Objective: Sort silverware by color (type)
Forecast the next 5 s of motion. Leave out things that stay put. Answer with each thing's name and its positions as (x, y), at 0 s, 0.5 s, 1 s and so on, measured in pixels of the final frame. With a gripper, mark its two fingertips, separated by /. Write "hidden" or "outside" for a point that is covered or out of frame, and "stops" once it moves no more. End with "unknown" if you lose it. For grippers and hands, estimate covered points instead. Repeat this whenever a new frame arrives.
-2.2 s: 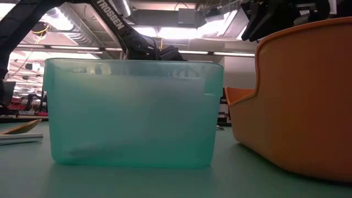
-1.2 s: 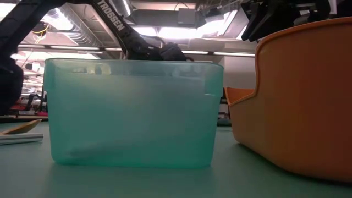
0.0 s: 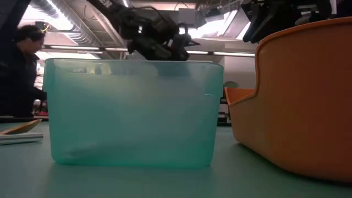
teal-handled metal spoon: (198, 74) (184, 54) (169, 36) (153, 23) (144, 33) (136, 50) (127, 67) (136, 82) (136, 84) hidden hidden
robot's left gripper: (194, 85)/(195, 83) (162, 55)/(163, 53) (138, 22)/(140, 19) (116, 0)/outside (128, 21)/(132, 16) (100, 25)/(104, 19) (95, 46)/(99, 42) (115, 60)/(119, 57) (115, 60)/(120, 56) (108, 64)/(125, 52) (108, 64)/(125, 51)

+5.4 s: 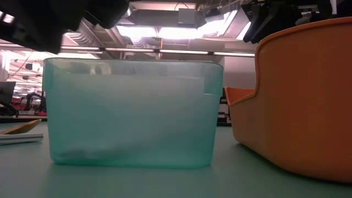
teal-handled metal spoon: (20, 139) (20, 139) (20, 139) (20, 139) (20, 139) (19, 139) (20, 139) (22, 113) (25, 49) (91, 30) (153, 26)
robot's left gripper: (53, 49)/(69, 28) outside outside outside outside outside outside outside (16, 51)/(16, 50) (139, 7)/(139, 5) outside

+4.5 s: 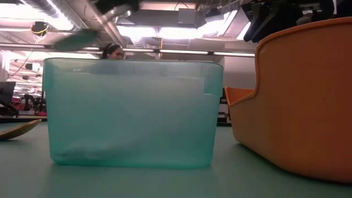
teal-handled metal spoon: (91, 30) (153, 26) (169, 42) (184, 58) (149, 124) (124, 144) stops
robot's left gripper: (139, 7)/(139, 5) outside (177, 2)/(174, 2) (186, 59)/(183, 60) (189, 65)/(181, 66) (188, 65)/(181, 66) (189, 65)/(183, 66) (241, 28)/(240, 29) (228, 46)/(230, 46) (215, 52)/(217, 51) (172, 54)/(173, 53)

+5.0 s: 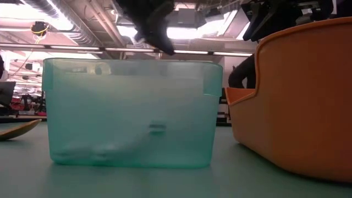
robot's left gripper: (172, 54)/(173, 53) (129, 73)/(131, 72) (118, 77)/(121, 77) (118, 89)/(121, 89) (112, 113)/(115, 113) (110, 117)/(113, 118) (108, 120)/(111, 121) (106, 126)/(109, 126) (107, 126)/(110, 127) (108, 126)/(111, 127) (113, 127)/(116, 127)

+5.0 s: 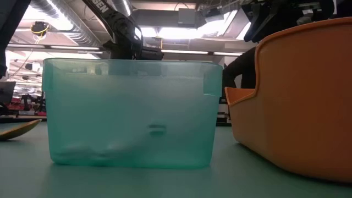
translucent teal bin: (131, 112) (131, 112) (131, 112) (131, 112) (131, 112) (131, 112) (131, 112) (131, 112) (123, 112) (109, 111) (109, 111)
teal-handled metal spoon: (124, 144) (124, 144) (124, 144) (124, 144) (124, 144) (124, 144) (124, 144) (124, 144) (117, 144) (105, 144) (105, 144)
silver metal spoon: hidden hidden hidden hidden hidden (208, 58) (235, 12) (254, 8) hidden hidden hidden
robot's left gripper: (113, 127)/(116, 127) (119, 127)/(122, 127) (120, 126)/(121, 126) (131, 125)/(131, 125) (169, 113)/(169, 113) (221, 56)/(222, 56) (242, 14)/(242, 13) (272, 3)/(272, 3) (318, 43)/(319, 42) (307, 59)/(310, 54) (306, 61)/(310, 55)
robot's right gripper: (253, 37)/(247, 37) (254, 37)/(248, 37) (263, 45)/(256, 44) (265, 47)/(258, 47) (272, 52)/(265, 52) (274, 58)/(267, 57) stops

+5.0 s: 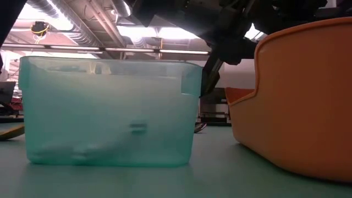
robot's left gripper: (306, 61)/(310, 55) (305, 61)/(309, 55) (312, 29)/(316, 22) (267, 10)/(270, 5) (164, 44)/(166, 42) (131, 64)/(133, 63) (106, 89)/(110, 90) (97, 116)/(101, 117) (90, 124)/(93, 125) (90, 126)/(92, 126) (95, 125)/(96, 125)

